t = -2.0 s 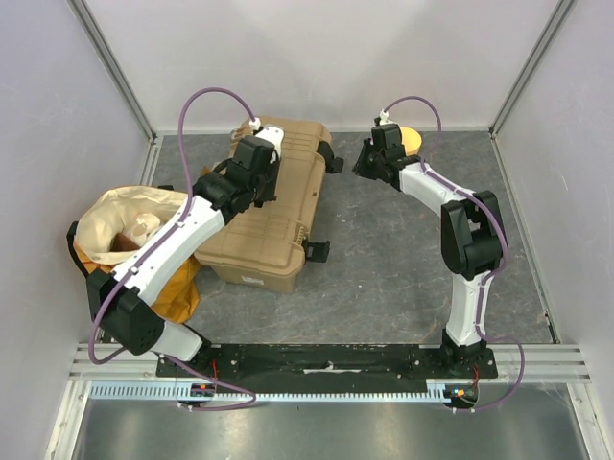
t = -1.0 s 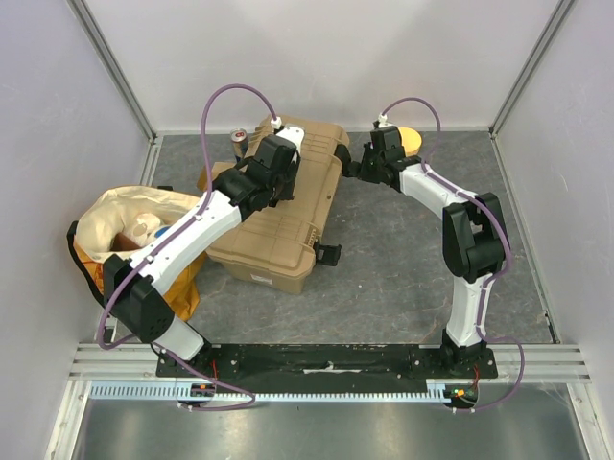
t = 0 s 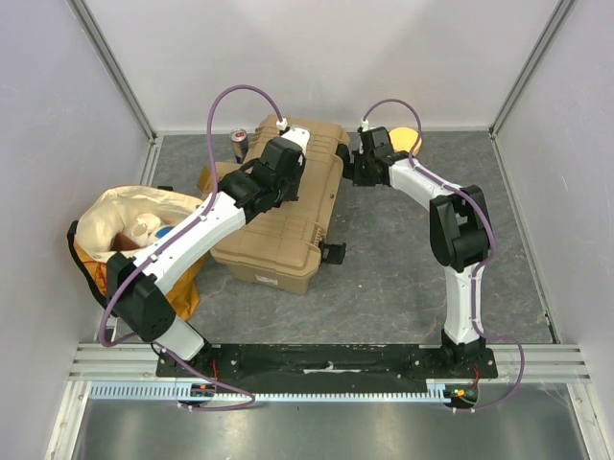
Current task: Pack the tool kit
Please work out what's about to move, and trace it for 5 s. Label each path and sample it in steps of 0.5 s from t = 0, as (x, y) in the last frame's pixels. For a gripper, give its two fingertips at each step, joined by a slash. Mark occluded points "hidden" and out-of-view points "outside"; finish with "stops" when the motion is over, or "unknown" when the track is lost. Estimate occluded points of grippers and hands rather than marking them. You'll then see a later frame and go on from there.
tan plastic toolbox: (283, 204) (283, 204) (290, 203) (291, 203) (292, 202) (294, 201) (300, 198) (308, 193) stops
robot's left gripper: (291, 187)/(298, 189) (293, 188)/(300, 190) (297, 184)/(311, 188) (295, 183)/(320, 191) (251, 200)/(282, 207) (259, 221)/(283, 225) (280, 215)/(300, 220) (282, 212)/(301, 216) stops
robot's right gripper: (354, 184)/(354, 184) (340, 183)/(340, 183) (352, 185)/(358, 187) (390, 185)/(415, 195) (375, 223)/(395, 231) (369, 243)/(380, 253) (350, 245)/(360, 255) (357, 236)/(359, 249) (358, 225)/(356, 241) (356, 222)/(350, 242) (349, 227)/(347, 249)

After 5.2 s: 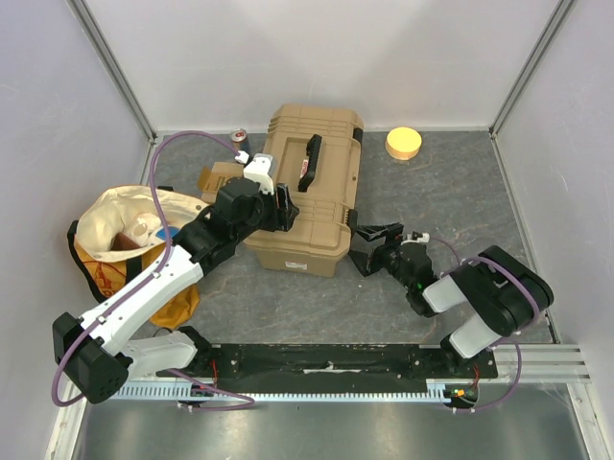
robot's left gripper: (282, 209)/(300, 212) (282, 209)/(300, 212) (282, 209)/(300, 212) (277, 207)/(295, 210) (277, 207)/(295, 210) (269, 204)/(288, 206) (266, 203)/(285, 205) (278, 204)/(296, 207) (275, 206)/(298, 210) (251, 214)/(278, 218) (240, 213)/(265, 214)
robot's right gripper: (350, 226)/(347, 249) (354, 222)/(349, 238) (355, 216)/(347, 238) (347, 213)/(339, 235) (349, 214)/(345, 235) (340, 219)/(343, 234) (329, 225)/(340, 241) (323, 244)/(338, 257) (365, 237)/(383, 244) (388, 233)/(393, 233) (373, 229)/(378, 229)

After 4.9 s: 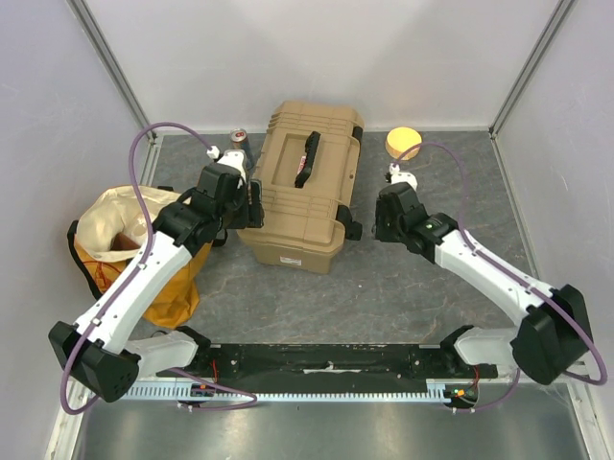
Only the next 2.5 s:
tan plastic toolbox: (306, 187) (306, 187) (306, 187) (313, 181) (322, 180) (323, 180)
robot's left gripper: (237, 213)/(263, 214) (250, 215)/(272, 215) (254, 215)/(273, 215) (261, 207)/(279, 208) (279, 213)/(294, 213) (246, 227)/(273, 228)
robot's right gripper: (374, 229)/(383, 229) (361, 230)/(361, 230) (356, 234)/(356, 234) (349, 231)/(349, 231) (394, 214)/(404, 217) (433, 200)/(468, 214)

